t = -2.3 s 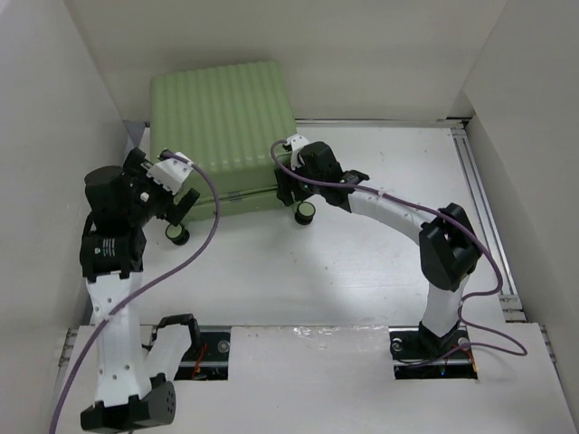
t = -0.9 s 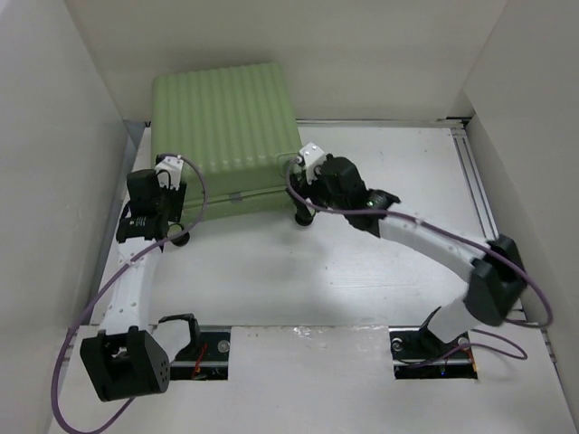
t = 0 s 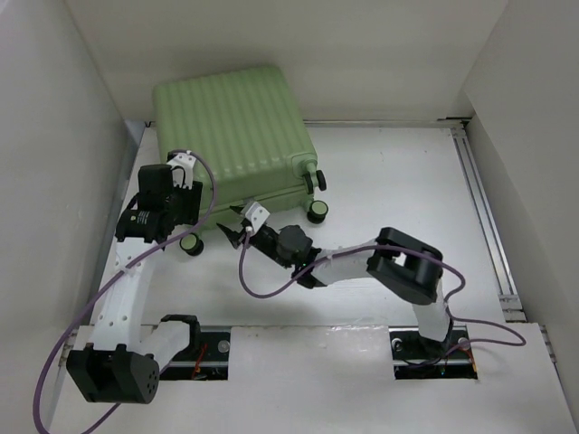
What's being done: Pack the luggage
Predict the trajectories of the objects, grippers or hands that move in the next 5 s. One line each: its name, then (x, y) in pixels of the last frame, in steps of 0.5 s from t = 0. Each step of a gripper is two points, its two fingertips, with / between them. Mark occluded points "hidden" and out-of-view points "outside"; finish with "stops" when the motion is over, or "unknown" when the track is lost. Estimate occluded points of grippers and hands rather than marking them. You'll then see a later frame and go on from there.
robot's left gripper: (174, 206)/(194, 210) (172, 206)/(191, 210) (171, 206)/(191, 210) (172, 206)/(191, 210) (169, 205)/(188, 208) (167, 204)/(185, 207) (165, 203)/(183, 207) (168, 204)/(185, 209) (188, 211)/(207, 219) (196, 214)/(216, 221) (195, 213)/(215, 221)
robot's right gripper: (217, 222)/(229, 207) (194, 223)/(207, 208) (190, 221)/(202, 212) (200, 235)/(213, 225) (193, 225)/(209, 216) (198, 221)/(205, 216) (193, 223)/(204, 216) (195, 226)/(205, 217) (221, 238)/(237, 222) (209, 233)/(225, 218) (211, 234)/(222, 225)

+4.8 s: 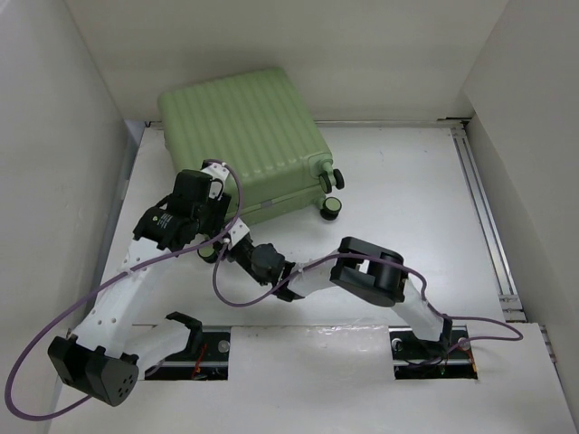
green hard-shell suitcase: (244, 152) (244, 152) (244, 152) (244, 152) (246, 150) (246, 148) (245, 147) (241, 145) (234, 144) stops
robot's left gripper: (196, 214)/(216, 221) (194, 213)/(214, 221) (194, 213)/(214, 221) (193, 214)/(213, 222) (190, 212)/(210, 220) (181, 207)/(201, 215) (175, 203)/(195, 213) (138, 227)/(150, 231) (196, 173)/(209, 185) (249, 177)/(274, 206) (277, 192)/(311, 207)
robot's right gripper: (209, 233)/(221, 222) (209, 232)/(218, 224) (214, 227)/(214, 227) (244, 218)/(244, 218) (323, 198)/(323, 198) (337, 186)/(337, 186) (332, 165)/(332, 165) (320, 140)/(320, 140) (310, 143)/(310, 143) (307, 149)/(307, 149) (306, 153)/(306, 153)

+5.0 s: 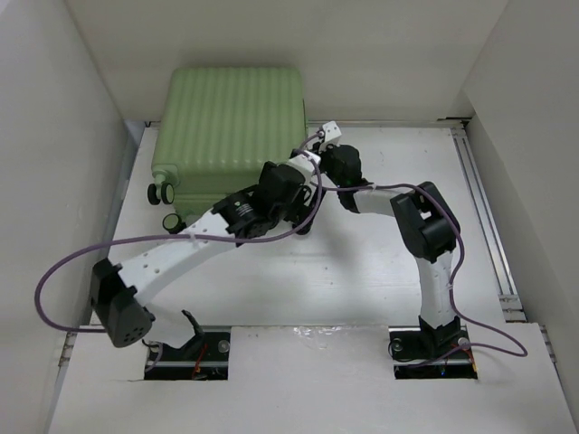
green hard-shell suitcase: (233, 144) (233, 144) (233, 144) (225, 146) (221, 148) (222, 148) (224, 147) (224, 147) (225, 147) stops
robot's left gripper: (277, 192)/(310, 209) (282, 184)/(308, 192) (285, 186)/(301, 191) (265, 199)/(279, 209) (242, 213)/(254, 226) (226, 253)/(227, 255) (247, 201)/(276, 227) (246, 202)/(280, 213) (263, 200)/(278, 205) (256, 207)/(269, 219) (247, 211)/(258, 225)
robot's right gripper: (306, 153)/(306, 153) (306, 155)/(306, 155) (306, 155)/(306, 155) (301, 162)/(301, 162) (305, 156)/(305, 156) (317, 144)/(317, 144) (316, 144)/(316, 144) (316, 146)/(316, 146) (316, 146)/(316, 146) (318, 150)/(318, 150) (335, 138)/(335, 138)

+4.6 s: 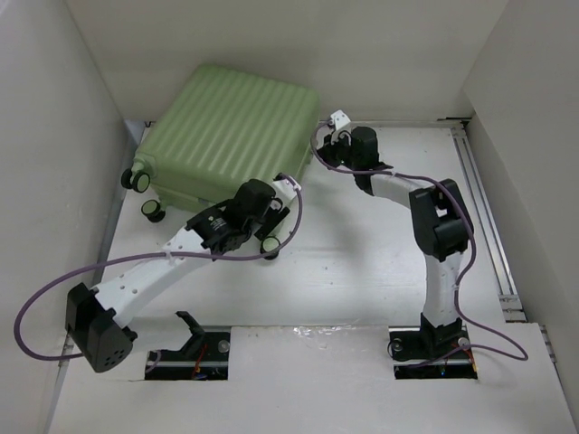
green hard-shell suitcase: (227, 148) (229, 150) (230, 154) (230, 160) (227, 169) (227, 175) (242, 162) (259, 172) stops
robot's left gripper: (253, 208)/(266, 221) (246, 212)/(258, 226) (246, 211)/(257, 226) (226, 222)/(240, 242) (158, 184)/(179, 188) (128, 215)/(147, 215) (134, 141)/(152, 148) (161, 129)/(178, 138) (125, 142)/(143, 163) (150, 166)/(155, 192) (171, 169)/(170, 197)
robot's right gripper: (320, 150)/(320, 150) (337, 134)/(337, 134) (327, 123)/(327, 123) (319, 140)/(319, 140) (316, 151)/(316, 151) (311, 175)/(311, 175) (311, 212)/(311, 212) (318, 242)/(319, 239) (328, 247)/(336, 229) (333, 257)/(342, 239) (331, 260)/(339, 242)

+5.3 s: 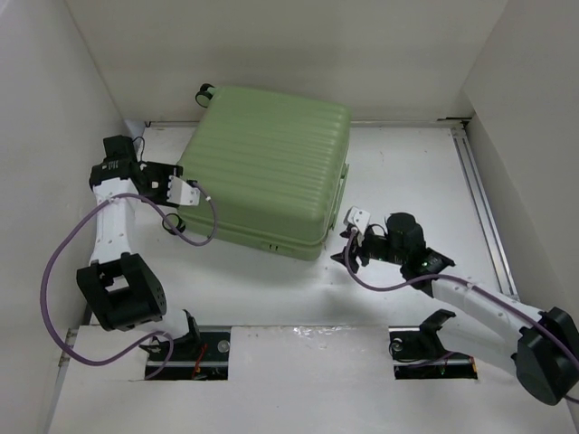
green hard-shell suitcase: (259, 172) (259, 172) (259, 171) (263, 169) (267, 165) (266, 163) (266, 162) (265, 160) (270, 157) (277, 153) (265, 159)
robot's left gripper: (171, 176)/(169, 191) (171, 175)/(170, 190) (170, 173)/(169, 188) (170, 173)/(169, 188) (177, 173)/(176, 189) (177, 173)/(176, 188) (177, 174)/(176, 189) (175, 172)/(178, 188) (183, 172)/(196, 186) (183, 171)/(197, 184) (137, 109)/(167, 120)
robot's right gripper: (329, 256)/(338, 236) (318, 248)/(323, 237) (319, 245)/(321, 243) (323, 243)/(323, 243) (342, 217)/(342, 217) (350, 173)/(350, 173) (350, 135)/(350, 135) (347, 130)/(347, 130) (344, 130)/(344, 130) (346, 129)/(346, 129) (346, 137)/(346, 137)

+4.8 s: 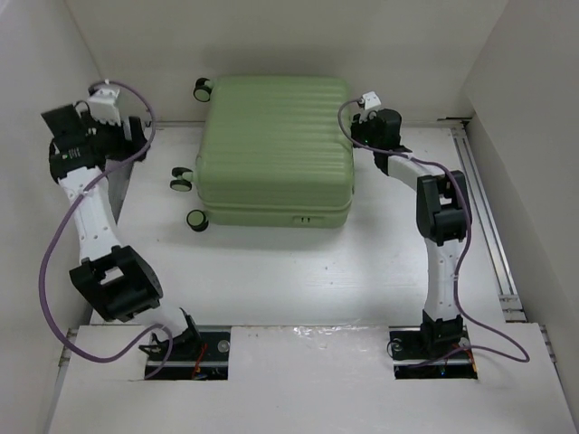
green hard-shell suitcase: (273, 154) (251, 168) (233, 180) (225, 185) (225, 185) (225, 185) (228, 185) stops
robot's left gripper: (125, 139)/(152, 144) (186, 118)/(209, 138) (272, 160)/(276, 187) (304, 253)/(303, 274) (295, 231)/(312, 253) (293, 241)/(301, 251) (294, 244)/(296, 246) (298, 247)/(300, 250) (299, 247)/(300, 251) (299, 243)/(301, 247) (297, 151)/(306, 165)
robot's right gripper: (346, 132)/(346, 132) (340, 151)/(340, 151) (316, 203)/(316, 203) (316, 211)/(316, 211) (319, 212)/(319, 212) (321, 211)/(321, 211) (335, 202)/(335, 202) (346, 184)/(346, 184) (330, 168)/(330, 168) (324, 174)/(324, 174) (323, 165)/(323, 165)

